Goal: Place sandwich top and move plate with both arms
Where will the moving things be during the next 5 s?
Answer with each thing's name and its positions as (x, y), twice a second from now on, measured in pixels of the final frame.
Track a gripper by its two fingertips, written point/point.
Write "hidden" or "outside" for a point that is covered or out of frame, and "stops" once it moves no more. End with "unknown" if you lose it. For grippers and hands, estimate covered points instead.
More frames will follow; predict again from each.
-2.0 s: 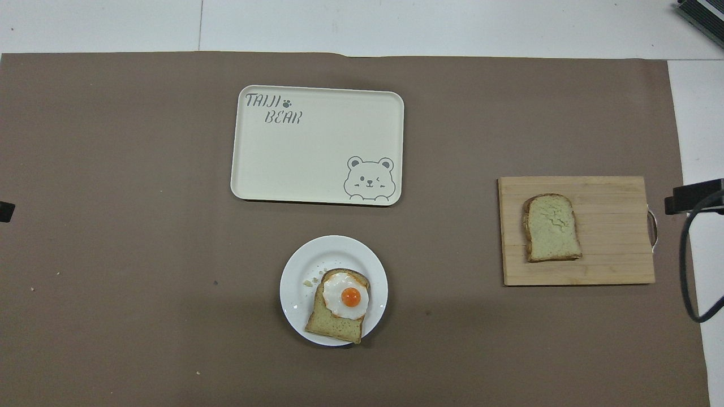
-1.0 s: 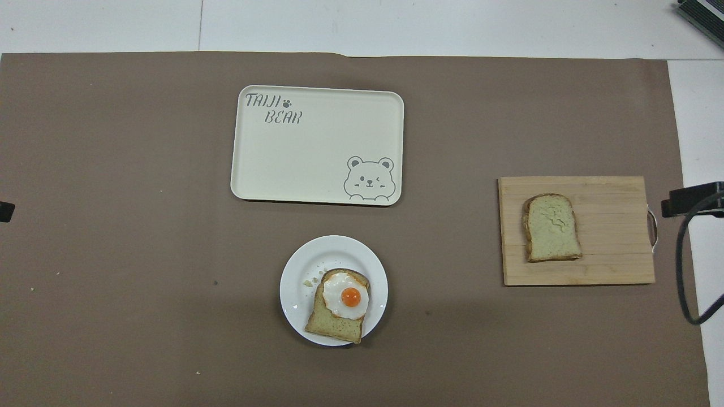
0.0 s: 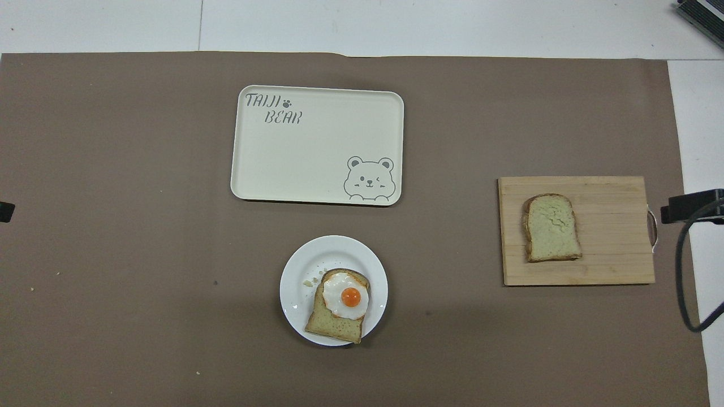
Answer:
right gripper: (670, 209)/(661, 215) (670, 209)/(661, 215) (670, 209)/(661, 215) (670, 209)/(661, 215) (672, 209)/(663, 216) (673, 209)/(665, 216) (641, 210)/(636, 216) (606, 211)/(605, 216) (584, 209)/(583, 214) (563, 205)/(564, 210) (553, 210)/(555, 215)

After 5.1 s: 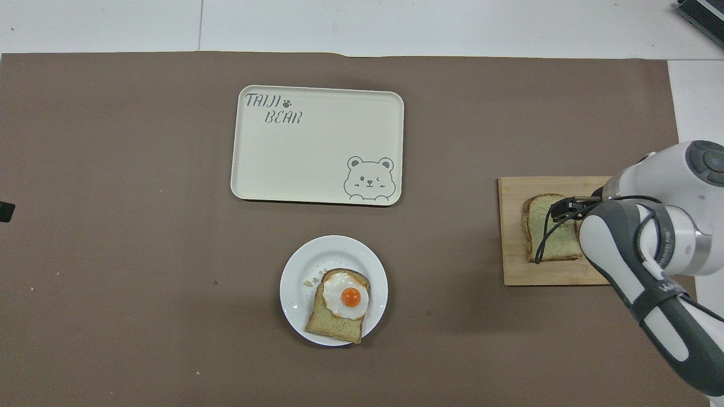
plain bread slice: (552, 228) (552, 228) (552, 228) (553, 227) (559, 214) (568, 193) (562, 191) (548, 201) (494, 217) (450, 223) (416, 231)
right gripper: (551, 211)/(554, 216) (548, 217)/(554, 220) (559, 215)/(561, 219) (564, 215)/(565, 218) (574, 203)/(574, 206) (586, 182)/(586, 185) (582, 180)/(582, 184) (571, 191)/(571, 194) (515, 208)/(516, 211) (467, 214)/(468, 217) (430, 223)/(431, 225)

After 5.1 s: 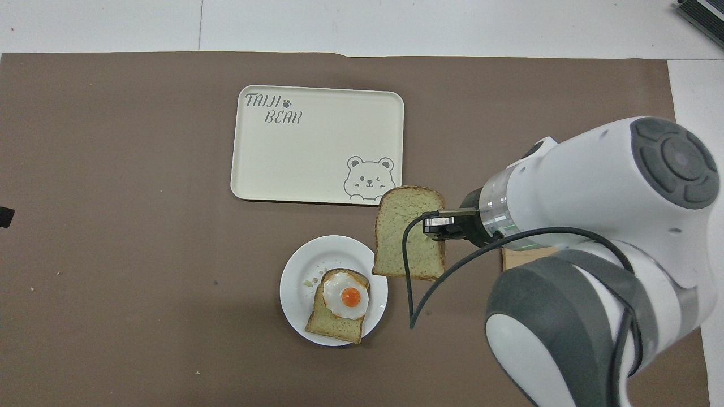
plain bread slice: (409, 233) (340, 267) (337, 275) (335, 279) stops
left gripper: (12, 217)/(10, 219) (12, 218)/(10, 220) (12, 221)/(9, 223) (13, 226)/(10, 228) (14, 231)/(11, 232) (12, 231)/(9, 232) (9, 231)/(7, 232) (11, 233)/(9, 234) (33, 229)/(49, 232) (126, 226)/(141, 228) (230, 253)/(244, 254)
right gripper: (423, 225)/(424, 227) (338, 257)/(339, 259) (332, 267)/(333, 269) (329, 273)/(331, 275) (324, 276)/(329, 279) (326, 266)/(332, 270) (329, 255)/(335, 259) (403, 198)/(407, 201) (455, 185)/(458, 189) (483, 175)/(485, 179) (592, 135)/(583, 142)

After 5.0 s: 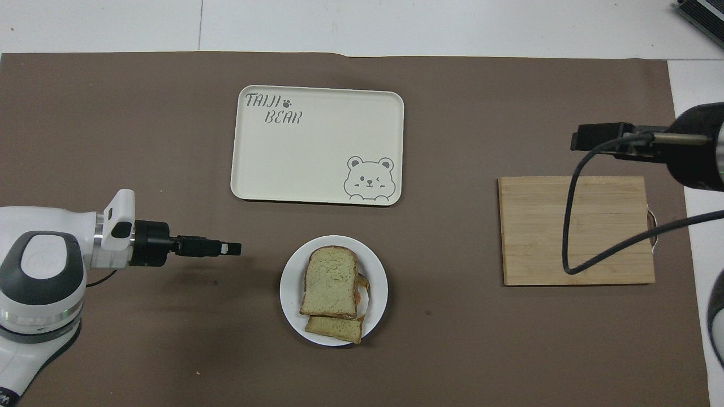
plain bread slice: (330, 283) (330, 283) (329, 286) (331, 294) (333, 284) (328, 249) (315, 164) (299, 127) stops
white round plate: (334, 291) (334, 291) (335, 292) (338, 297) (339, 286) (336, 252) (322, 169) (304, 133) stops
bread slice with fried egg: (338, 306) (338, 306) (339, 310) (342, 316) (343, 306) (342, 272) (330, 186) (311, 148) stops
left gripper: (225, 249)/(240, 250) (275, 284)/(280, 284) (293, 291)/(291, 292) (297, 295)/(295, 296) (297, 285)/(295, 287) (294, 253)/(292, 256) (281, 174)/(280, 177) (266, 136)/(265, 139) (259, 137)/(259, 139) (197, 120)/(208, 123) (115, 123)/(126, 126)
right gripper: (579, 136)/(571, 142) (675, 154)/(659, 160) (664, 183)/(652, 189) (649, 189)/(639, 196) (658, 194)/(650, 200) (678, 197)/(670, 202) (684, 198)/(675, 203) (680, 202)/(671, 208) stops

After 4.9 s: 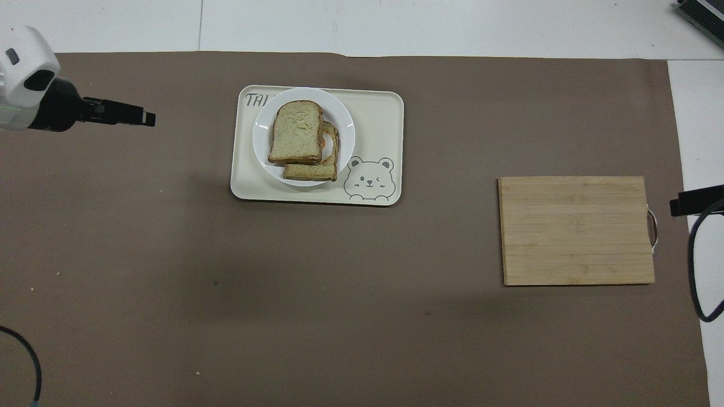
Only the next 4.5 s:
left gripper: (145, 116)/(155, 120) (10, 146)/(24, 148) (6, 147)/(19, 149) outside outside outside outside outside outside outside

